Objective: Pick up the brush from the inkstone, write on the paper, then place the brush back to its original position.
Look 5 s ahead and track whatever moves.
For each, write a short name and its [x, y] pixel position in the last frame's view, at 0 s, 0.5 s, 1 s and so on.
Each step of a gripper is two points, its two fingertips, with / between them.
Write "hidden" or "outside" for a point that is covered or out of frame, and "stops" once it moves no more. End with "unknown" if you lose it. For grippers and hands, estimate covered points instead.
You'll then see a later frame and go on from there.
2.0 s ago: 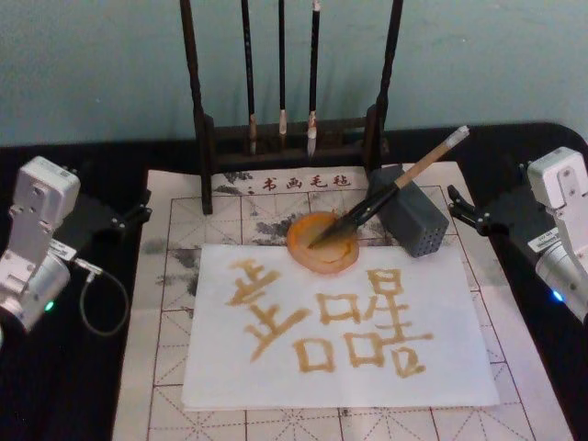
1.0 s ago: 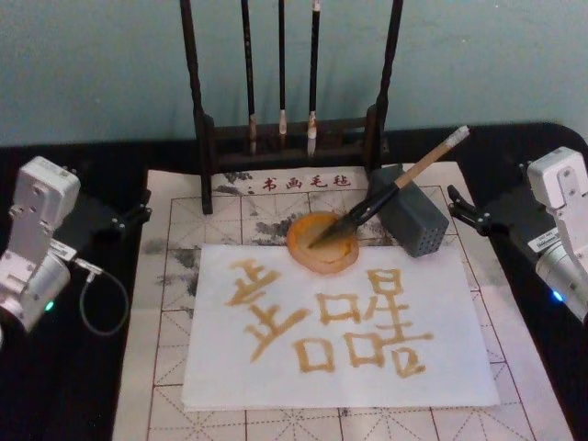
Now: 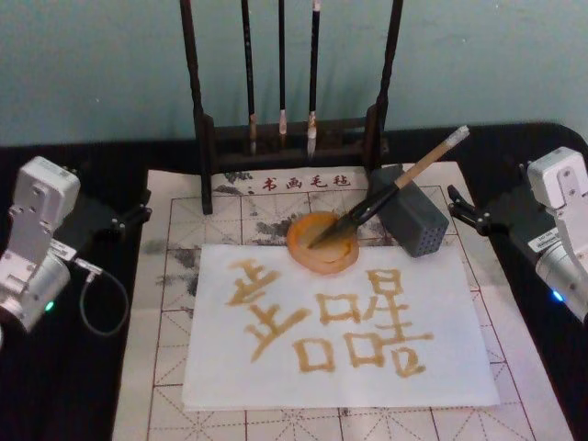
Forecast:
robot's right gripper: [453, 187]/[506, 157] [449, 191]/[501, 166] [435, 183]/[478, 181] [428, 167]/[464, 182] [418, 151]/[450, 173] [414, 142]/[443, 168] [411, 138]/[440, 165] [411, 138]/[440, 165] [416, 143]/[434, 160] [423, 150]/[429, 155] [423, 150]/[429, 155]

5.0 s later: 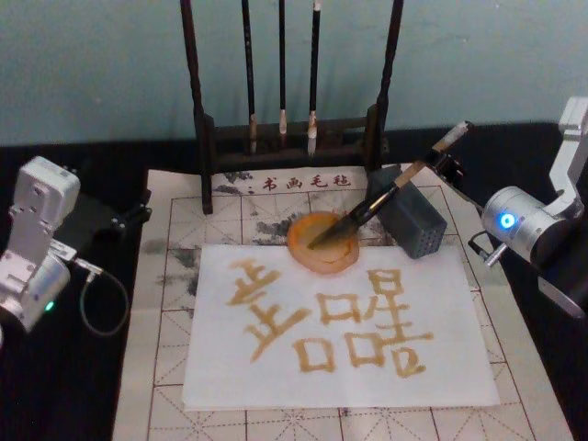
large calligraphy brush with wooden handle: [384, 192] [386, 173] [386, 164] [385, 163] [381, 180] [385, 193] [391, 204] [409, 193] [441, 176] [455, 202] [463, 234]
robot's right gripper: [423, 150]/[429, 155] [422, 130]/[428, 135] [413, 114]/[422, 115] [403, 121]/[413, 118] [396, 143]/[406, 138] [400, 161]/[410, 156] [407, 173]/[417, 167] [421, 167]/[432, 161] [464, 133]/[475, 129] [473, 159]/[484, 153] [476, 197]/[487, 190]

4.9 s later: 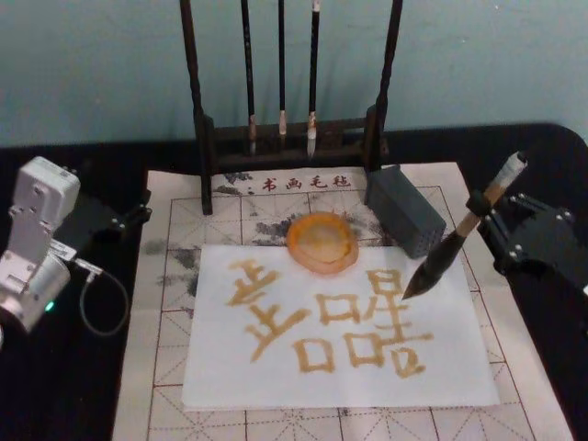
large calligraphy brush with wooden handle: [462, 232] [466, 243] [469, 255] [470, 255] [470, 255] [472, 261] [483, 285] [484, 295] [481, 295] stops
robot's right gripper: [476, 192]/[487, 186] [481, 209]/[491, 201] [480, 217]/[490, 208] [481, 219]/[491, 210] [481, 219]/[490, 210] [484, 225]/[494, 215] [501, 256]/[511, 244] [493, 265]/[502, 253] [488, 263]/[498, 252] stops

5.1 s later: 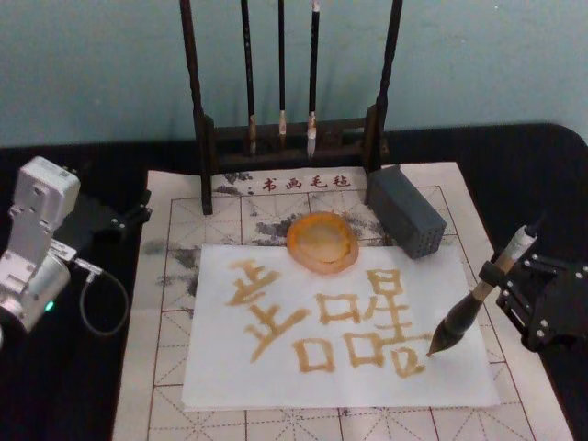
large calligraphy brush with wooden handle: [479, 295] [481, 304] [482, 313] [484, 322] [491, 318] [497, 315] [506, 331] [497, 339] [496, 332] [507, 306] [492, 252]
robot's right gripper: [487, 264]/[497, 253] [490, 265]/[499, 254] [504, 270]/[513, 258] [494, 291]/[503, 279] [491, 292]/[500, 280] [503, 287]/[513, 275] [516, 302]/[525, 289] [507, 312]/[516, 299] [503, 309]/[512, 296] [525, 276]/[535, 263] [522, 214]/[530, 205]

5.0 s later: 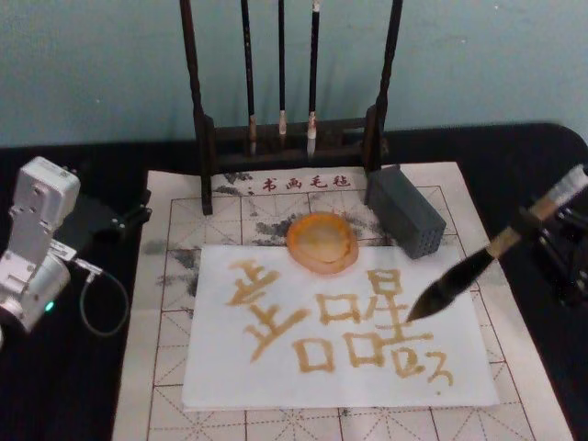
large calligraphy brush with wooden handle: [492, 252] [458, 213] [441, 202] [424, 190] [412, 179] [402, 170] [393, 173] [385, 181] [381, 186] [379, 191] [379, 193]
robot's right gripper: [522, 214]/[530, 205] [494, 168]/[501, 164] [485, 149]/[490, 150] [464, 142]/[469, 145] [452, 132]/[458, 135] [440, 123]/[447, 126] [427, 131]/[434, 134] [420, 140]/[427, 143] [416, 143]/[422, 147] [418, 151]/[424, 155] [420, 153]/[425, 157]

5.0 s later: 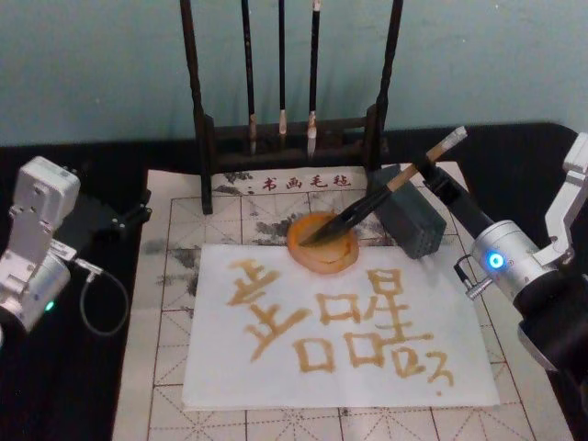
robot's right gripper: [420, 153]/[425, 157] [415, 149]/[427, 159] [409, 144]/[433, 163] [408, 143]/[435, 165] [413, 135]/[439, 158] [415, 143]/[443, 167] [425, 153]/[451, 176] [443, 184]/[469, 206] [411, 234]/[457, 217] [405, 254]/[454, 224] [405, 256]/[454, 226]

